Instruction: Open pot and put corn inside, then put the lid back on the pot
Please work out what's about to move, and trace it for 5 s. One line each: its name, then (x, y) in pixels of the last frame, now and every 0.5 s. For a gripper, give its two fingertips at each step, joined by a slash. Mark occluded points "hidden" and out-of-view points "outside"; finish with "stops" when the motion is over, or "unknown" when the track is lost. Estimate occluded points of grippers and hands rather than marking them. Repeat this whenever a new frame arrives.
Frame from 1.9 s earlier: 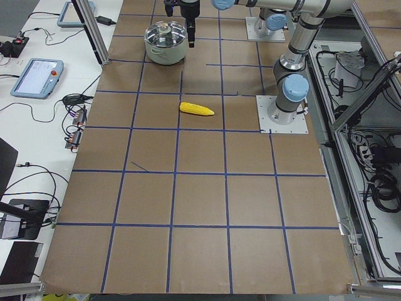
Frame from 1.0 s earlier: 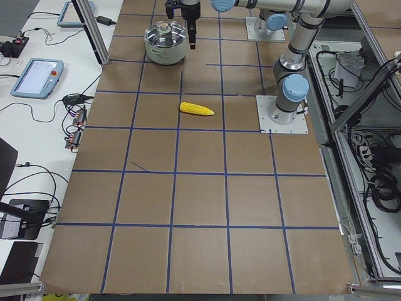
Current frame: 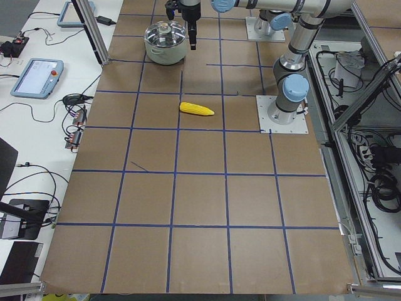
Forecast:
glass pot lid: (165, 34) (165, 34) (165, 34) (165, 34) (165, 34) (165, 34) (165, 34) (170, 25) (176, 12) (182, 1) hidden
robot's left gripper: (193, 50)/(193, 38) (193, 51)/(193, 38) (193, 51)/(193, 39) (193, 52)/(192, 40) (192, 60)/(193, 47) (191, 75)/(192, 61) (190, 94)/(191, 81) (188, 106)/(191, 93) (191, 112)/(194, 99) (191, 116)/(194, 104) (190, 110)/(192, 104)
robot's right gripper: (180, 17)/(178, 8) (175, 26)/(174, 16) (170, 28)/(169, 18) (169, 31)/(168, 21) (167, 33)/(166, 24) (166, 34)/(165, 26) (167, 33)/(166, 28) (167, 27)/(166, 22) (170, 13)/(169, 8) outside outside

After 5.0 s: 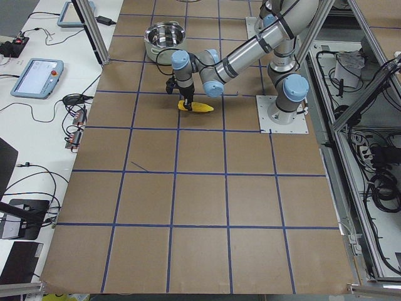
yellow corn cob: (195, 107) (185, 82) (176, 57) (166, 32) (166, 36) (166, 40) (165, 43) stops
robot's left gripper: (191, 111)/(192, 105) (182, 87)/(183, 84) (169, 53)/(169, 50) (162, 35)/(163, 32) (161, 35)/(162, 32) (164, 42)/(165, 35) (161, 40)/(163, 29) (157, 38)/(160, 27) (164, 47)/(168, 35) (179, 49)/(182, 36) (181, 48)/(183, 35)
robot's right gripper: outside outside outside outside outside outside outside outside (175, 9)/(174, 3) (169, 23)/(167, 17) (168, 27)/(166, 21)

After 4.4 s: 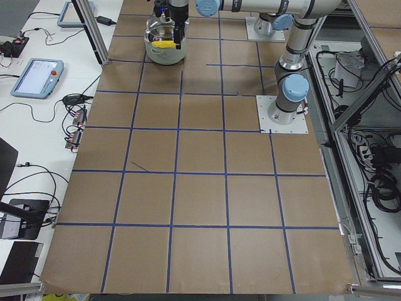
glass pot lid: (167, 24) (166, 27) (165, 29) (164, 32) stops
robot's right gripper: (169, 22)/(167, 16) (168, 26)/(166, 21) (168, 29)/(166, 23) (166, 31)/(164, 26) (166, 31)/(164, 26) (166, 31)/(164, 26) (166, 31)/(164, 26) (165, 31)/(163, 26) (164, 32)/(161, 23) (164, 27)/(161, 17) (172, 2)/outside

